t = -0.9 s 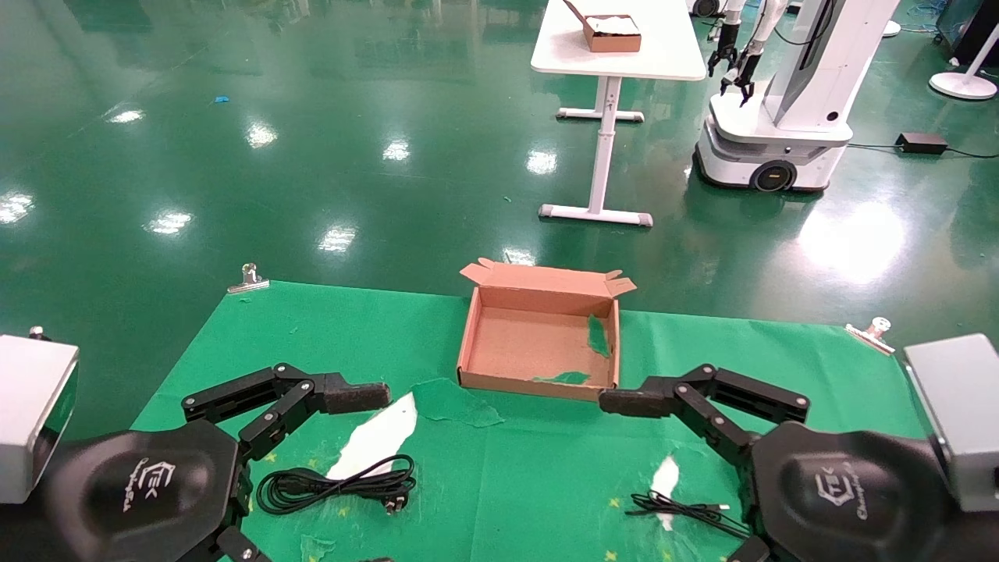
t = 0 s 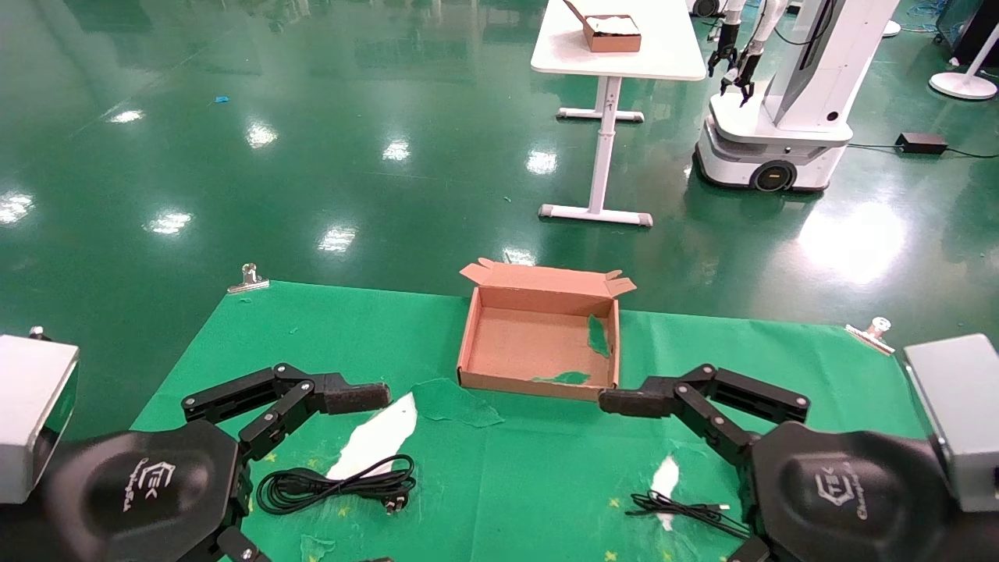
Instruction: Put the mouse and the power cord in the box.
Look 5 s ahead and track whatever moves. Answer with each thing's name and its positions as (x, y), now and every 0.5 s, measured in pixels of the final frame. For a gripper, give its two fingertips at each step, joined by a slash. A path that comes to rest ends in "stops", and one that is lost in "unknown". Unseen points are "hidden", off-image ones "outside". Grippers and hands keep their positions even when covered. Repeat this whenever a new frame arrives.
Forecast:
coiled black power cord: (337, 486) (337, 486) (337, 486) (337, 486) (337, 486) (337, 486) (337, 486) (339, 478) (339, 467) (357, 434) (474, 341)
black wired mouse: (726, 484) (726, 484) (726, 484) (726, 484) (726, 484) (726, 484) (726, 484) (726, 484) (726, 484) (729, 475) (752, 410)
robot's left gripper: outside/(385, 444) outside/(372, 512) outside/(353, 496) (341, 499)/(337, 439) (346, 489)/(341, 432) (347, 489)/(342, 431) (346, 488)/(342, 431) (348, 484)/(345, 435) (350, 473)/(348, 446) (362, 448)/(361, 439) (469, 352)/(468, 344)
robot's right gripper: (613, 553)/(620, 422) outside/(664, 487) outside/(675, 482) outside/(687, 477) outside/(706, 484) (699, 529)/(700, 463) (689, 528)/(689, 466) (688, 525)/(688, 470) (685, 514)/(685, 482) (685, 489)/(685, 480) (720, 384)/(721, 379)

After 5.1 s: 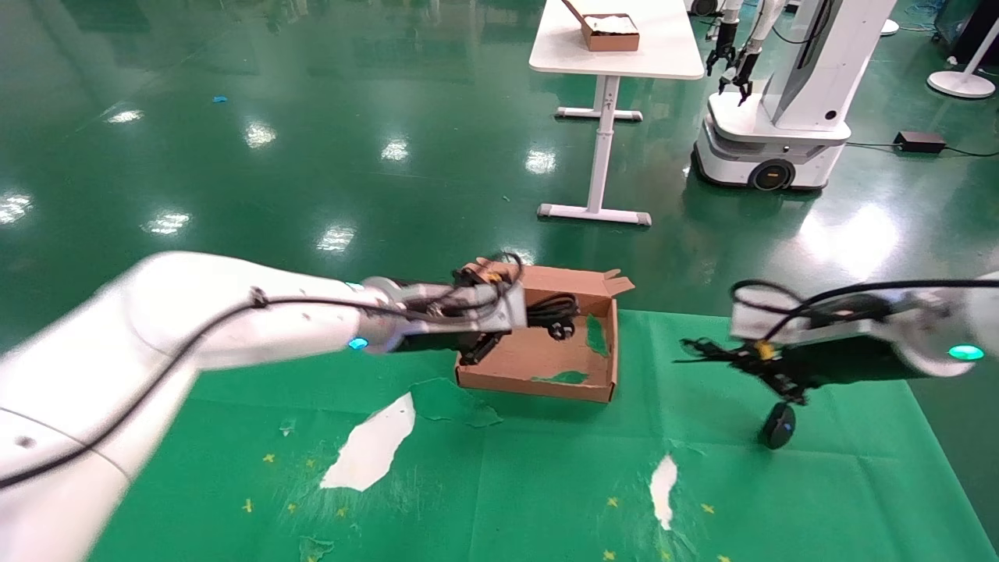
coiled black power cord: (509, 317) (540, 339) (539, 367) stops
black wired mouse: (759, 390) (834, 423) (774, 379) (659, 289) (601, 314) (543, 339) stops
robot's left gripper: (491, 342)/(491, 334) (533, 336)/(535, 328) (526, 331)/(528, 317) (413, 308)/(410, 277) (363, 324)/(355, 273) (360, 327)/(351, 271) (361, 327)/(352, 271) (361, 327)/(352, 271) (363, 330)/(354, 274) (398, 367)/(382, 310) (432, 399)/(409, 337)
robot's right gripper: (737, 370)/(738, 365) (811, 364)/(812, 359) (767, 325)/(768, 320) (635, 245)/(635, 240) (522, 276)/(522, 271) (540, 303)/(540, 298) (539, 307)/(539, 293) (532, 341)/(536, 305) (517, 391)/(534, 336) (522, 415)/(547, 349) (558, 455)/(580, 365)

